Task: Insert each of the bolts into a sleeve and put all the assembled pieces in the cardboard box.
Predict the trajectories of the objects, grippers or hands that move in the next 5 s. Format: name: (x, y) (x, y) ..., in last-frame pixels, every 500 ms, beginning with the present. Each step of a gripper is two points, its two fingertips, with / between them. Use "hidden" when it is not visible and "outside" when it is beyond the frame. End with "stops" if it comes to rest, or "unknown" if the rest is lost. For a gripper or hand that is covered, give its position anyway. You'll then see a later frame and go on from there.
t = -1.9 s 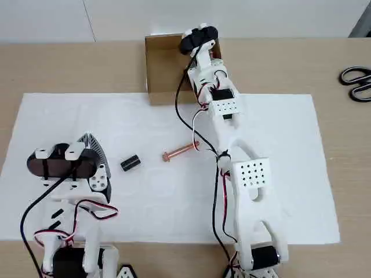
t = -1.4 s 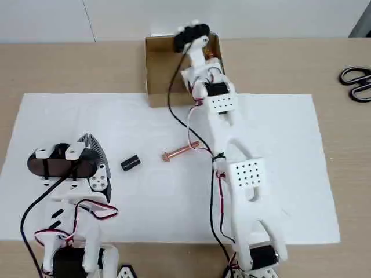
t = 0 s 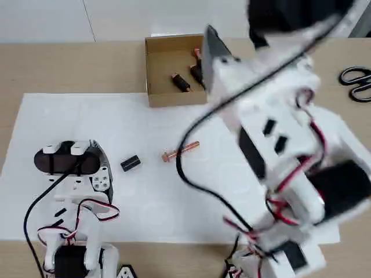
left gripper: (90, 140)/(94, 140) (94, 150)/(99, 150) (58, 156)/(62, 155) (38, 166)/(42, 164) stops
right gripper: (209, 25)/(253, 21) (171, 111)/(191, 104) (129, 145)/(145, 149) (126, 155)/(140, 166) (127, 156)/(139, 167) (127, 157)/(139, 167) stops

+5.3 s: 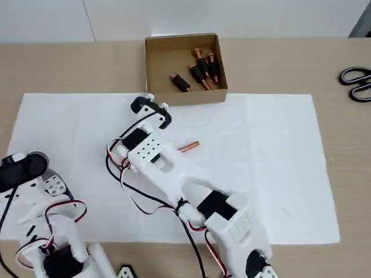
black sleeve: hidden hidden hidden (195, 126) (201, 132) (223, 130) (248, 125) (268, 122) stops
left gripper: (38, 166)/(42, 164) (44, 163)/(48, 162) (73, 151)/(77, 150) (72, 145)/(76, 145) (88, 150)/(92, 150) (118, 149)/(123, 152) (151, 147)/(157, 154) (177, 144)/(185, 155) (176, 142)/(184, 154) (173, 143)/(180, 157) (172, 142)/(182, 158)
right gripper: (129, 158)/(135, 167) (136, 146)/(144, 151) (141, 126)/(151, 125) (182, 129)/(193, 127) (196, 136)/(207, 132) (217, 133)/(228, 131) (241, 127)/(253, 127) (260, 123)/(274, 123) stops

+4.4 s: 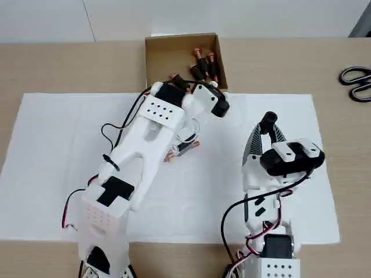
copper bolt: (180, 151) hidden hidden (178, 144) (178, 145) (174, 143) (172, 136) (161, 130) (157, 137) (156, 144) (156, 150)
left gripper: (173, 143)/(179, 156) (173, 142)/(181, 158) (172, 141)/(183, 159) (169, 140)/(179, 158) (165, 142)/(172, 159) (163, 142)/(168, 153) (162, 136)/(164, 143) (149, 128)/(149, 135) (144, 133)/(143, 143) (144, 131)/(146, 142) (144, 126)/(151, 140)

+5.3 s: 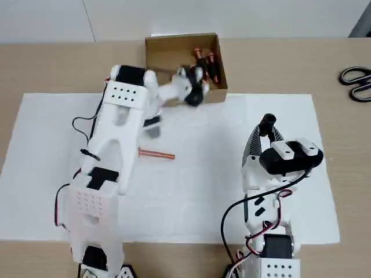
black sleeve: (267, 123) (267, 123) (267, 123) (267, 123) (267, 123) (267, 123) (265, 124) (235, 121) (209, 125) hidden hidden
copper bolt: (155, 154) (155, 154) (155, 154) (155, 154) (155, 154) (155, 154) (153, 138) (162, 119) (162, 72) (220, 83) (221, 86)
left gripper: (145, 123)/(154, 138) (143, 119)/(171, 115) (137, 139)/(155, 125) (141, 163)/(152, 150) (143, 162)/(154, 149) (146, 159)/(152, 150) (143, 139)/(149, 132) (153, 115)/(160, 110) (158, 73)/(168, 70) (216, 83)/(225, 85) (219, 86)/(230, 88)
right gripper: (259, 125)/(272, 125) (259, 125)/(272, 125) (259, 125)/(272, 125) (259, 125)/(272, 125) (259, 125)/(272, 125) (259, 125)/(272, 125) (257, 125)/(271, 126) (227, 123)/(241, 121) (202, 129)/(216, 123) stops

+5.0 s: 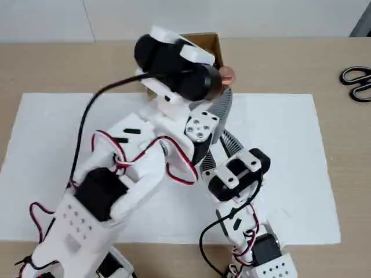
black sleeve: hidden hidden hidden (209, 125) hidden hidden hidden hidden (209, 127) (215, 126) (231, 114)
copper bolt: (221, 86) (211, 86) (201, 87) (194, 88) (200, 91) (206, 94) (208, 97) (210, 102) (209, 121) (214, 123) (231, 112)
left gripper: (219, 86)/(230, 88) (209, 86)/(219, 88) (198, 86)/(209, 88) (191, 86)/(202, 88) (197, 89)/(208, 91) (203, 92)/(214, 94) (206, 94)/(216, 96) (207, 98)/(218, 101) (198, 101)/(228, 115) (150, 88)/(189, 101) (117, 96)/(141, 102)
right gripper: (202, 129)/(216, 123) (202, 129)/(216, 123) (202, 129)/(216, 123) (202, 129)/(216, 123) (202, 129)/(216, 123) (202, 129)/(216, 123) (202, 129)/(216, 123) (202, 129)/(217, 123) (202, 130)/(216, 124) (207, 128)/(221, 122) (223, 116)/(238, 110)

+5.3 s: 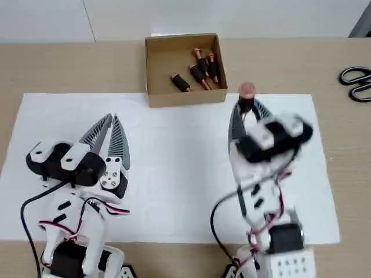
black sleeve: (246, 103) hidden hidden hidden hidden (174, 71) (173, 74) stops
copper bolt: (246, 100) hidden hidden hidden hidden (177, 75) (177, 78) stops
left gripper: (110, 114)/(115, 114) (92, 116)/(96, 117) (93, 115)/(97, 115) (93, 115)/(97, 115) (93, 115)/(97, 115) (93, 115)/(97, 115) (93, 115)/(97, 115) (93, 115)/(97, 116) (101, 123)/(105, 123) (107, 129)/(111, 129) (107, 129)/(111, 129)
right gripper: (238, 104)/(253, 98) (214, 56)/(225, 52) (184, 63)/(195, 58) (180, 67)/(190, 61) (179, 68)/(196, 57) (178, 68)/(204, 51) (177, 69)/(203, 51) (183, 72)/(209, 53) (215, 80)/(250, 62) (257, 78)/(289, 64) (275, 62)/(309, 52)

